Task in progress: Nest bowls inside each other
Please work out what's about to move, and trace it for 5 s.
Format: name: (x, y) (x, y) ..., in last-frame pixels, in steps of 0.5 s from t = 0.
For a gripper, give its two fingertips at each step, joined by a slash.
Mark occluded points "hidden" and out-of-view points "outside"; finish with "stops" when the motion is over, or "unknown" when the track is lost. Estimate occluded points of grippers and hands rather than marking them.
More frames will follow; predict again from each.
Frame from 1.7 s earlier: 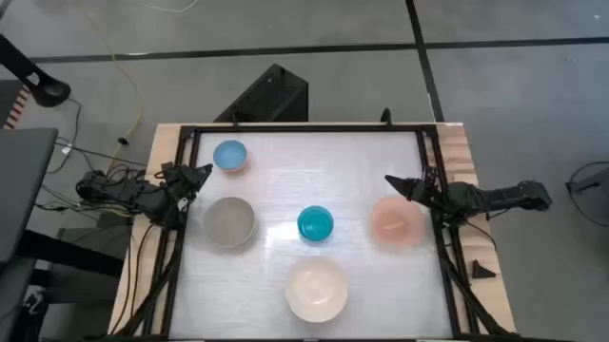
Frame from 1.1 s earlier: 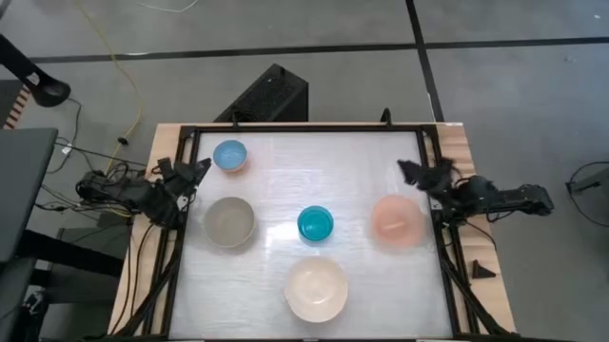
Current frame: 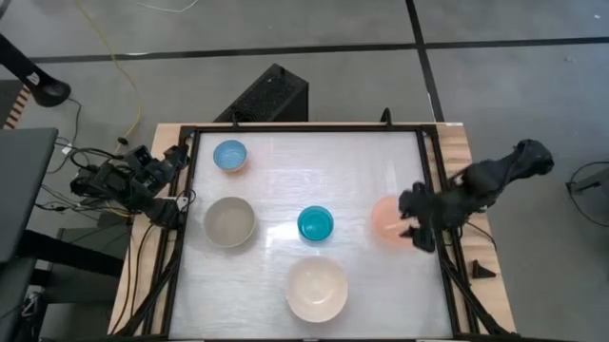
translucent pink bowl: (398, 221) (397, 220) (396, 219) (367, 215) (335, 223) (319, 272) (302, 275) (309, 275) (307, 287) stops
robot's left gripper: (187, 146)/(181, 152) (189, 147)/(183, 154) (189, 148)/(183, 153) (190, 148)/(182, 153) (190, 146)/(183, 151) (192, 146)/(187, 151) (193, 152)/(185, 157) (195, 163)/(184, 168) (218, 193)/(210, 197) (228, 199)/(223, 203) (230, 201)/(225, 205)
robot's right gripper: (399, 237)/(401, 220) (393, 254)/(397, 240) (386, 247)/(390, 239) (357, 239)/(357, 237) (345, 233)/(344, 232) (336, 301)/(335, 299) (303, 305)/(303, 304) (306, 309)/(309, 299) (296, 306)/(302, 290) (312, 269)/(312, 268) (316, 270)/(318, 268)

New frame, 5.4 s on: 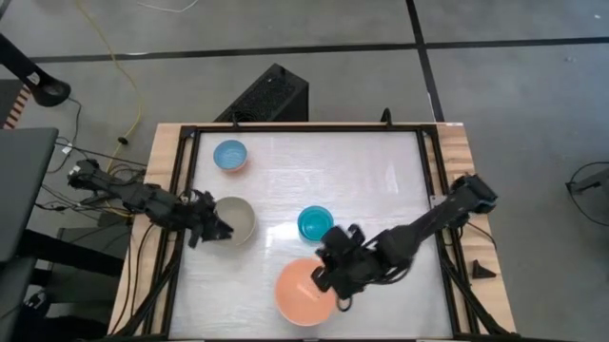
grey-beige bowl: (229, 222) (229, 222) (229, 222) (248, 216) (267, 210) (280, 219) (289, 239) (299, 258) (302, 274) (305, 284) (305, 288)
robot's left gripper: (233, 233)/(231, 238) (242, 237)/(242, 246) (246, 239)/(248, 247) (247, 238)/(247, 239) (268, 225)/(268, 225) (274, 233)/(274, 233) (288, 275)/(288, 275) (298, 291)/(298, 291) (291, 310)/(291, 310) (298, 310)/(298, 310) (292, 319)/(292, 320)
robot's right gripper: (316, 252)/(318, 250) (343, 217)/(352, 208) (371, 206)/(382, 196) (382, 227)/(390, 219) (377, 237)/(381, 231) (380, 226)/(384, 221) (385, 228)/(386, 224) (389, 229)/(388, 222) (391, 220)/(390, 214) stops

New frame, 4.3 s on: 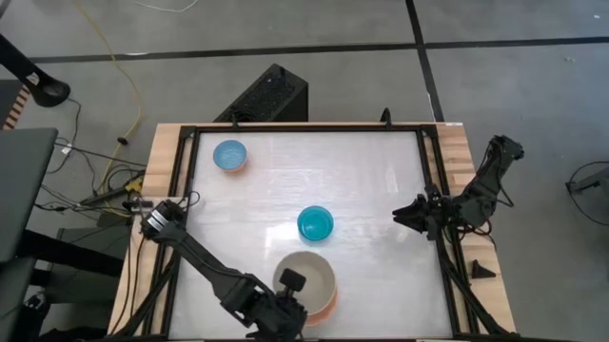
robot's left gripper: (296, 311)/(296, 311) (295, 319)/(295, 319) (292, 315)/(289, 323) (296, 314)/(293, 324) (305, 251)/(304, 252) (270, 201)/(270, 202) (244, 176)/(244, 177) (237, 168)/(239, 170) (238, 167)/(242, 171) (240, 165)/(245, 168) (244, 167)/(245, 167)
robot's right gripper: (391, 219)/(391, 212) (391, 220)/(391, 214) (392, 223)/(391, 217) (393, 226)/(391, 220) (388, 248)/(385, 241) (372, 246)/(367, 239) (358, 222)/(355, 217) (354, 212)/(351, 208) stops

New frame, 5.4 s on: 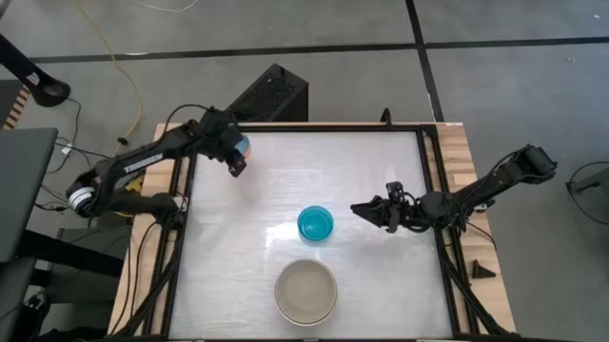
blue and orange bowl: (234, 148) (238, 161) (259, 222) (279, 272) (296, 278) (306, 283) stops
robot's left gripper: (245, 158)/(245, 158) (245, 170)/(245, 170) (261, 224)/(261, 224) (274, 292)/(274, 292) (299, 302)/(299, 302) (303, 304)/(303, 304) (305, 303)/(305, 304) (303, 309)/(301, 318) (317, 268)/(316, 280) (285, 215)/(286, 226) (276, 213)/(274, 220)
robot's right gripper: (353, 209)/(350, 206) (352, 210)/(350, 206) (352, 214)/(349, 211) (353, 220)/(349, 216) (360, 219)/(355, 214) (374, 217)/(367, 212) (378, 215)/(372, 210) (378, 216)/(372, 211) (377, 239)/(371, 233) (361, 242)/(355, 236) (341, 253)/(334, 245)

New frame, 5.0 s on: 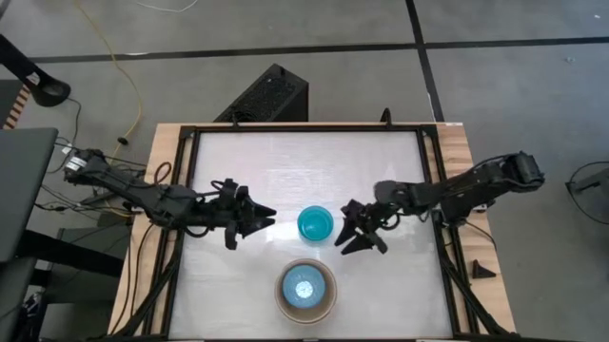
small teal bowl: (315, 223) (315, 223) (316, 222) (320, 217) (319, 199) (334, 181) (352, 194) (344, 227) (324, 264) (306, 288) (306, 285)
robot's left gripper: (276, 213)/(274, 220) (275, 209)/(274, 216) (274, 206)/(274, 214) (274, 206)/(274, 213) (274, 204)/(274, 211) (274, 204)/(274, 211) (274, 203)/(274, 211) (273, 201)/(274, 209) (273, 199)/(274, 207) (254, 184)/(254, 193) (226, 171)/(223, 180)
robot's right gripper: (341, 253)/(334, 245) (341, 244)/(335, 233) (326, 241)/(321, 230) (321, 235)/(320, 232) (316, 221)/(316, 221) (328, 189)/(328, 188) (351, 204)/(351, 204) (351, 244)/(350, 243) (323, 282)/(323, 281) (300, 310)/(300, 309) (299, 304)/(299, 304)

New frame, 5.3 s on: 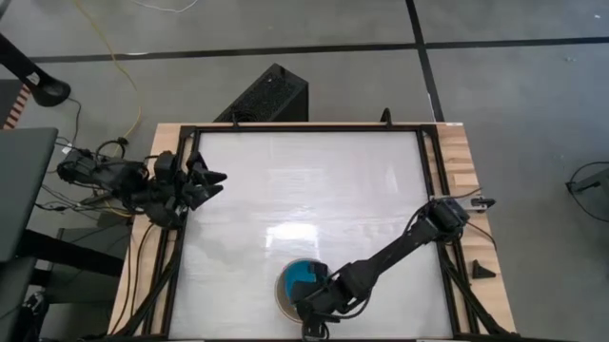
blue and orange bowl: (304, 287) (302, 295) stops
small teal bowl: (306, 283) (303, 297) stops
robot's left gripper: (226, 176)/(222, 185) (227, 180)/(223, 189) (226, 182)/(222, 192) (227, 184)/(223, 193) (227, 188)/(222, 198) (227, 187)/(222, 197) (202, 172)/(196, 182) (215, 181)/(211, 189) (225, 183)/(223, 189) (234, 189)/(235, 196) (237, 196)/(239, 204)
robot's right gripper: (302, 305)/(302, 304) (296, 321)/(297, 313) (293, 328)/(297, 310) (297, 301)/(297, 301) (310, 291)/(310, 291) (318, 286)/(318, 285) (321, 276)/(322, 276) (356, 232)/(356, 232) (401, 181)/(401, 180) (376, 192)/(376, 192) (373, 207)/(373, 206)

